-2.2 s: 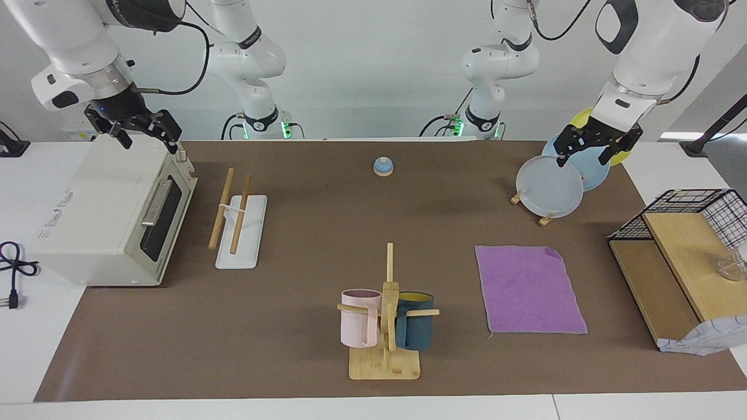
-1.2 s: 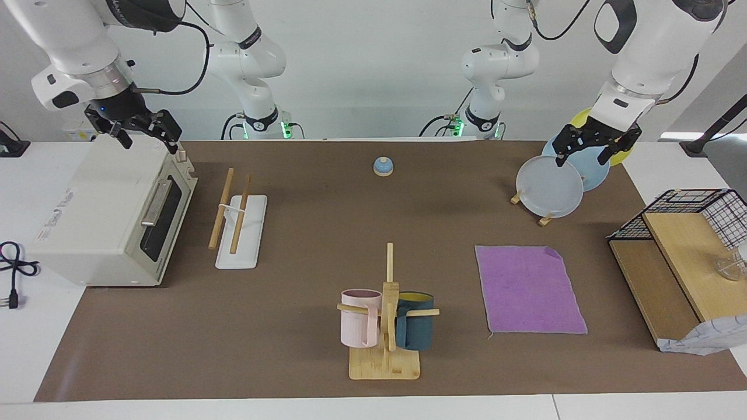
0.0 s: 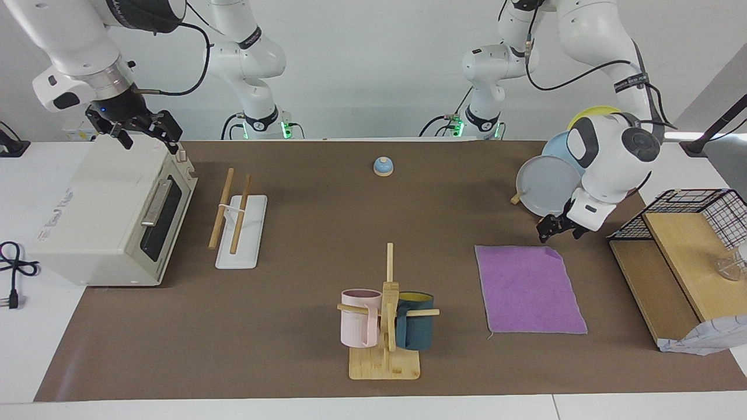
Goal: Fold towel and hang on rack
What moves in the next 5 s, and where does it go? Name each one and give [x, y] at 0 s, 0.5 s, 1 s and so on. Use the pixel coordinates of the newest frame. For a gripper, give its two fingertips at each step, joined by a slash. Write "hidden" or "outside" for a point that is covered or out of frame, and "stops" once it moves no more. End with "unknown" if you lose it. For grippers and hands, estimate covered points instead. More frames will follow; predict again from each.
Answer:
purple and grey towel: [529, 289] [529, 289] [529, 289] [529, 289] [529, 289] [529, 289] [522, 287] [500, 279] [488, 274] stops
robot's left gripper: [545, 241]/[576, 236] [549, 253]/[576, 247] [554, 260]/[573, 254] [555, 259]/[566, 255] [559, 257]/[560, 256] [558, 256]/[559, 256] [556, 247]/[557, 247] [472, 234]/[473, 234] [463, 235]/[465, 235] [454, 233]/[481, 235] [474, 238]/[501, 240]

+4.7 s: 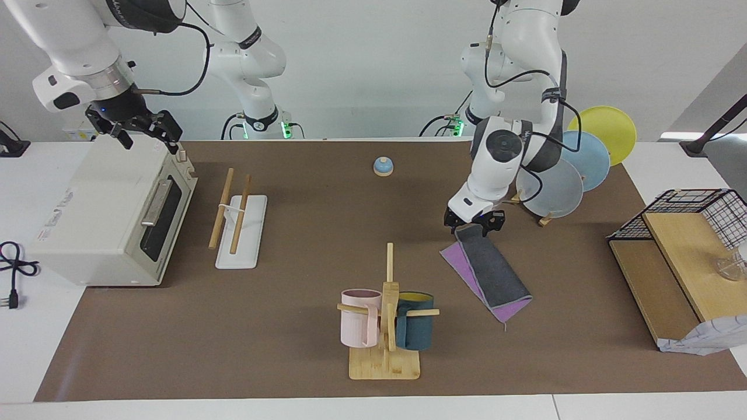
purple and grey towel: [488, 273] [488, 273] [488, 273] [488, 273] [477, 246] [451, 212] [410, 186] [394, 177] stops
robot's left gripper: [470, 234]/[501, 238] [470, 238]/[494, 239] [472, 239]/[488, 240] [479, 240]/[480, 240] [479, 228]/[480, 228] [447, 191]/[448, 190] [400, 163]/[400, 163] [387, 157]/[387, 157] stops
robot's right gripper: [131, 145]/[173, 150] [131, 145]/[174, 150] [139, 147]/[182, 150] [152, 150]/[192, 150] [188, 155]/[219, 158] [277, 161]/[289, 175] [353, 158]/[358, 175] [372, 163]/[380, 181] [381, 170]/[388, 184] [391, 176]/[391, 176] [390, 175]/[390, 175]

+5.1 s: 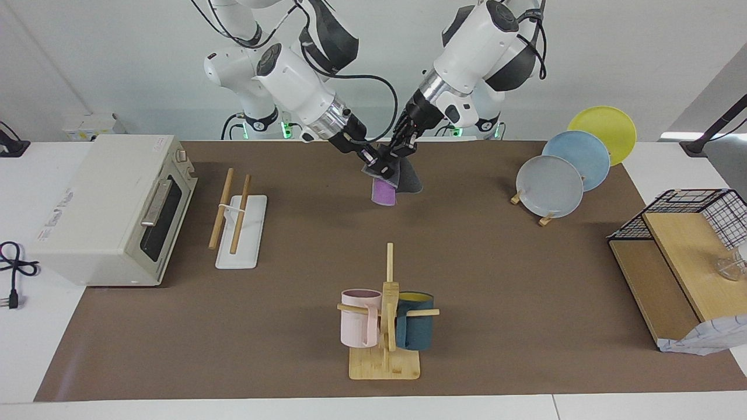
purple and grey towel: [394, 177] [326, 205] [270, 215] [233, 206] [229, 203] [232, 205] [240, 207] stops
robot's left gripper: [387, 162]/[388, 153] [429, 183]/[440, 165] [492, 195]/[515, 184] [528, 186]/[563, 179] [540, 172]/[579, 168] [542, 159]/[582, 156] [537, 157]/[576, 155] stops
robot's right gripper: [389, 175]/[389, 175] [328, 189]/[329, 190] [258, 198]/[259, 198] [205, 193]/[206, 193] [198, 190]/[199, 190] [184, 189]/[202, 190] [165, 183]/[202, 185] [146, 154]/[187, 156] [135, 155]/[177, 157] [128, 154]/[170, 157] [126, 148]/[168, 151]

